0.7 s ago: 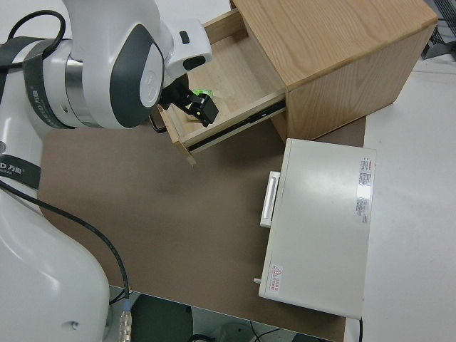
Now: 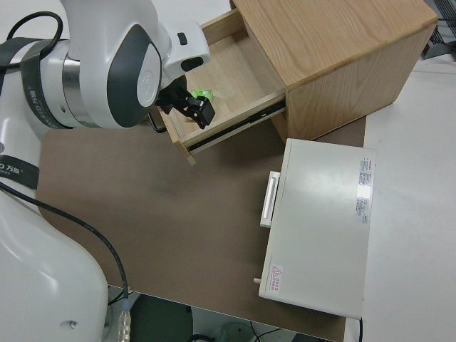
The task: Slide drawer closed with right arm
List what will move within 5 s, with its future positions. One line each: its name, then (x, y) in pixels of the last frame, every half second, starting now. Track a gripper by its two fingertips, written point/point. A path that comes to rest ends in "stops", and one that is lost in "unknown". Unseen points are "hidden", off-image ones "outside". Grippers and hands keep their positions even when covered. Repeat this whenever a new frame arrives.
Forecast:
wooden drawer with black handle: (211, 85) (211, 85) (211, 85) (211, 85) (211, 85) (211, 85) (211, 85) (214, 84) (224, 79) (234, 74) (247, 68)
green tissue pack: (200, 105) (200, 105) (200, 105) (200, 105) (200, 105) (200, 105) (200, 105) (204, 103) (214, 98) (224, 93) (237, 86)
black robot gripper: (211, 119)/(204, 127) (194, 123)/(186, 130) (175, 127)/(167, 133) (146, 131)/(137, 137) (126, 134)/(117, 140) (132, 134)/(123, 139) (138, 133)/(128, 138) (147, 130)/(137, 135) (161, 123)/(152, 128) (176, 116)/(167, 121) (192, 110)/(184, 115)

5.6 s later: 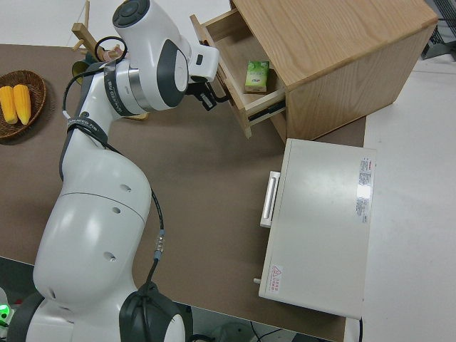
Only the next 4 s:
wooden drawer with black handle: (266, 58) (282, 51) (298, 43) stops
black robot gripper: (215, 105)/(209, 110) (240, 100)/(234, 105) (266, 95)/(259, 100) (264, 94)/(258, 99) (242, 96)/(236, 102) (220, 101)/(214, 107) (219, 108)/(213, 116) (218, 116)/(211, 124) (217, 120)/(210, 129)

